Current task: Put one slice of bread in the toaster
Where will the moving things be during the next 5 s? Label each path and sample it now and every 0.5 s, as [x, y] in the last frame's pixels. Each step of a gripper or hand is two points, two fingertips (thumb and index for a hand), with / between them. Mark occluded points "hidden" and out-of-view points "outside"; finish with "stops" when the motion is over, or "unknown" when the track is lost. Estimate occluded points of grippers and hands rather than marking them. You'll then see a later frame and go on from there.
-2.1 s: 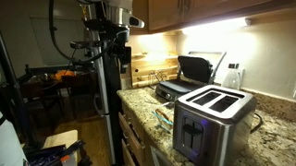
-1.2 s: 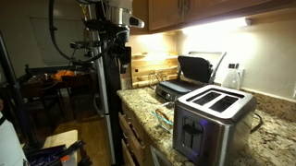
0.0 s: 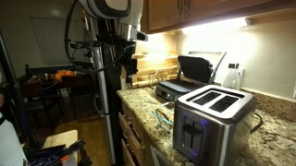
human hand: [1, 103]/[3, 105] [2, 102]/[5, 104] [4, 100]/[7, 103] [5, 98]/[9, 101] [5, 98]/[10, 101] [5, 98]/[10, 101] [5, 97]/[10, 100] outside outside outside outside
gripper: [128, 82]/[120, 76] [132, 86]/[125, 79] [136, 93]/[130, 86] [140, 97]/[137, 88] [145, 97]/[144, 88] [145, 101]/[145, 93] [146, 105]/[147, 96] [150, 106]/[153, 98] [151, 109]/[155, 102] [151, 112]/[156, 104] [153, 113]/[159, 106]

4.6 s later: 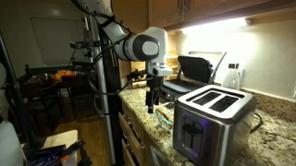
gripper: [151, 112]/[156, 105] [154, 112]/[160, 105] [162, 109]/[168, 102] [163, 109]/[168, 102] [163, 105]/[168, 98] [159, 107]/[166, 101] [155, 109]/[163, 103] [152, 111]/[160, 104] [152, 111]/[159, 105] stops

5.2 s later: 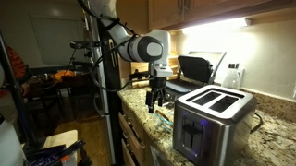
slice of bread: [166, 117] [166, 117] [167, 117] [168, 116] [170, 115] [173, 110] [173, 102] [169, 92] [167, 82] [165, 74] [169, 68]
human hand: [27, 90]/[25, 95] [27, 90]/[25, 95] [27, 90]/[25, 95] [27, 90]/[25, 95] [27, 90]/[25, 95] [27, 90]/[25, 95] [27, 90]/[25, 95] outside outside [5, 98]/[10, 102] [3, 101]/[7, 103]
gripper: [151, 112]/[159, 106] [153, 114]/[161, 107] [156, 114]/[161, 110] [158, 113]/[160, 112] [159, 112]/[161, 111] [163, 108]/[164, 107] [164, 100]/[165, 99] [161, 89]/[161, 88] [157, 80]/[157, 80] [154, 73]/[154, 72] [154, 65]/[154, 65]

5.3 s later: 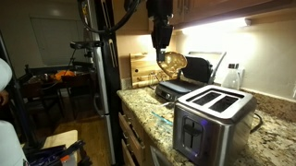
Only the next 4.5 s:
slice of bread: [172, 64] [181, 67] [190, 71] [194, 74] [197, 77] [202, 79] [206, 82] [208, 85] [207, 94] [206, 111]
gripper: [161, 61]/[160, 61] [176, 62]/[174, 62] [185, 67]/[183, 67] [186, 72]/[183, 71] [189, 72]/[186, 72] [195, 75]/[192, 75] [201, 79]/[197, 78] [202, 80]/[199, 80] [203, 81]/[199, 81] [208, 80]/[195, 79]

